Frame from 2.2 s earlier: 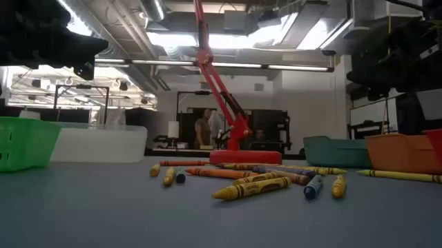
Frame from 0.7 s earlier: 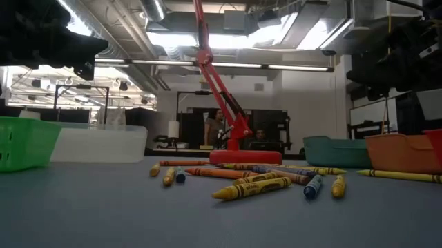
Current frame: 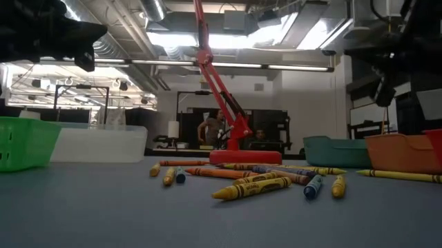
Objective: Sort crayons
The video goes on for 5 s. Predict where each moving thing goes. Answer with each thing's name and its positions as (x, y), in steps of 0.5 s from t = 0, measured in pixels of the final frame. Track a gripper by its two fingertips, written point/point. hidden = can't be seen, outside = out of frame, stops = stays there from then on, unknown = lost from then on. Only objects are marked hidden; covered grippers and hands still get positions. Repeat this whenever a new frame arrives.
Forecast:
yellow-green crayon: (316, 169) (316, 169) (316, 169) (316, 169) (316, 169) (316, 169) (316, 169) (316, 169) (315, 169) (318, 152) (336, 107)
robot's left gripper: (107, 29)/(107, 29) (107, 28)/(107, 28) (107, 28)/(107, 28) (107, 29)/(107, 29) (107, 29)/(107, 29) (107, 29)/(107, 29) (107, 29)/(107, 29) (107, 29)/(107, 29) (107, 29)/(107, 29) (107, 28)/(107, 28) (123, 20)/(123, 20)
robot's right gripper: (343, 52)/(343, 52) (349, 17)/(349, 17) outside (277, 15)/(276, 31) (291, 89)/(292, 100) (300, 137)/(300, 140) (308, 170)/(308, 167) (307, 174)/(307, 172) (309, 174)/(309, 174) (313, 150)/(313, 150) (334, 108)/(334, 108)

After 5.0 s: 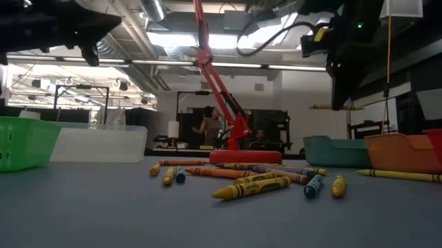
yellow-green crayon: (336, 107) (339, 111) (353, 124) hidden hidden hidden hidden hidden hidden hidden hidden
orange crayon: (184, 163) (184, 163) (184, 163) (184, 163) (184, 163) (184, 163) (184, 163) (184, 154) (186, 132) (148, 93) (95, 110)
robot's left gripper: (123, 20)/(123, 20) (170, 12)/(170, 12) (214, 15)/(214, 14) (223, 58)/(227, 51) (203, 114)/(207, 110) (194, 153)/(198, 152) (189, 167)/(193, 168) (191, 168)/(192, 168) (197, 130)/(197, 130) (151, 93)/(151, 93) (102, 118)/(101, 118)
robot's right gripper: (334, 108)/(334, 108) (336, 112)/(336, 111) (349, 125)/(348, 125) (352, 131)/(349, 129) (346, 131)/(343, 130) (323, 125)/(323, 127) (313, 120)/(313, 124) (313, 120)/(313, 124) (317, 113)/(315, 120) (318, 110)/(318, 116) (318, 110)/(318, 115)

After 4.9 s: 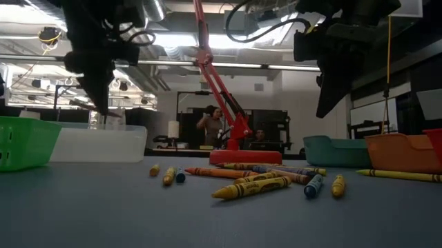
yellow-green crayon: (401, 176) (401, 176) (401, 176) (401, 176) (401, 176) (401, 176) (394, 169) (366, 137) (339, 109) (340, 118) hidden
robot's left gripper: (106, 114)/(106, 114) (101, 122)/(101, 123) (123, 117)/(124, 117) (125, 117)/(126, 117) (128, 116)/(129, 116) (140, 111)/(142, 110) (170, 92)/(173, 89) (181, 80)/(184, 74) (198, 46)/(199, 37) (198, 41)/(200, 31) (226, 65)/(226, 56)
robot's right gripper: (318, 110)/(318, 115) (319, 110)/(319, 116) (333, 126)/(337, 131) (355, 155)/(358, 157) (382, 183)/(380, 180) (379, 183)/(378, 182) (376, 176)/(376, 176) (345, 113)/(345, 114) (325, 106)/(324, 105) (330, 117)/(329, 116) (330, 118)/(328, 116)

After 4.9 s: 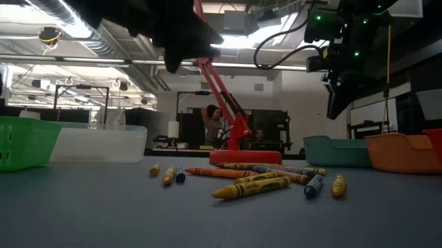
orange crayon: (224, 174) (224, 174) (224, 174) (224, 174) (226, 171) (235, 160) (245, 148) (249, 95) (189, 68) (126, 90) (101, 102)
robot's left gripper: (222, 54)/(223, 44) (221, 119)/(219, 114) (212, 156)/(208, 155) (207, 160)/(201, 159) (202, 176)/(196, 176) (200, 177)/(199, 177) (211, 169)/(211, 169) (228, 97)/(228, 97) (178, 68)/(178, 68) (110, 85)/(110, 85) (77, 96)/(77, 95)
robot's right gripper: (330, 117)/(328, 116) (330, 118)/(328, 116) (330, 117)/(327, 116) (329, 117)/(327, 116) (329, 117)/(327, 116) (329, 117)/(327, 116) (329, 117)/(327, 116) (329, 117)/(326, 115) (317, 112)/(315, 112) (297, 88)/(296, 94) (279, 84)/(279, 90)

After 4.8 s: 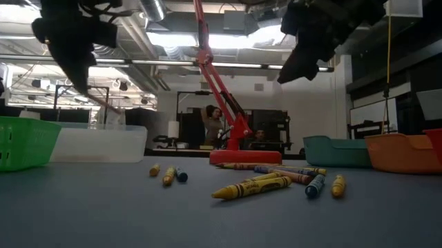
yellow-green crayon: (293, 169) (293, 169) (293, 169) (293, 169) (293, 169) (293, 169) (293, 169) (293, 169) (293, 169) (298, 143) (335, 109)
robot's left gripper: (86, 94)/(86, 94) (81, 96)/(80, 96) (93, 94)/(91, 93) (99, 93)/(97, 90) (100, 92)/(99, 90) (100, 92)/(99, 90) (112, 88)/(111, 85) (146, 63)/(146, 57) (159, 64)/(158, 58) (176, 90)/(174, 85) (189, 88)/(188, 83)
robot's right gripper: (280, 74)/(279, 80) (283, 104)/(283, 109) (290, 132)/(291, 136) (296, 149)/(296, 151) (300, 165)/(300, 166) (295, 163)/(296, 164) (298, 173)/(298, 173) (298, 174)/(299, 174) (298, 173)/(298, 173) (304, 142)/(304, 142) (342, 109)/(341, 110)

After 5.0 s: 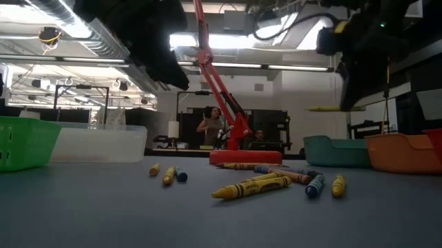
yellow-green crayon: (335, 109) (346, 112) hidden hidden hidden hidden hidden hidden hidden hidden hidden
yellow crayon: (155, 170) (155, 170) (155, 170) (155, 170) (155, 170) (155, 169) (156, 169) (160, 163) (160, 139) (96, 111) (31, 82)
yellow crayon: (169, 176) (169, 176) (169, 176) (169, 176) (169, 176) (169, 176) (172, 176) (187, 176) (198, 176) stops
blue crayon: (181, 174) (181, 174) (181, 174) (181, 174) (181, 174) (181, 174) (187, 175) (219, 175) (253, 174) stops
robot's left gripper: (189, 88)/(188, 83) (199, 78)/(198, 72) (201, 75)/(199, 70) (199, 83)/(190, 78) (177, 145)/(162, 143) (166, 158)/(150, 159) (154, 174)/(141, 174) (145, 174)/(144, 174) (167, 130)/(167, 130) (162, 59)/(162, 58) (16, 49)/(16, 48)
robot's right gripper: (342, 109)/(341, 110) (348, 114)/(348, 114) (349, 116)/(346, 114) (334, 113)/(332, 111) (334, 114)/(333, 112) (334, 114)/(332, 112) (331, 113)/(330, 112) stops

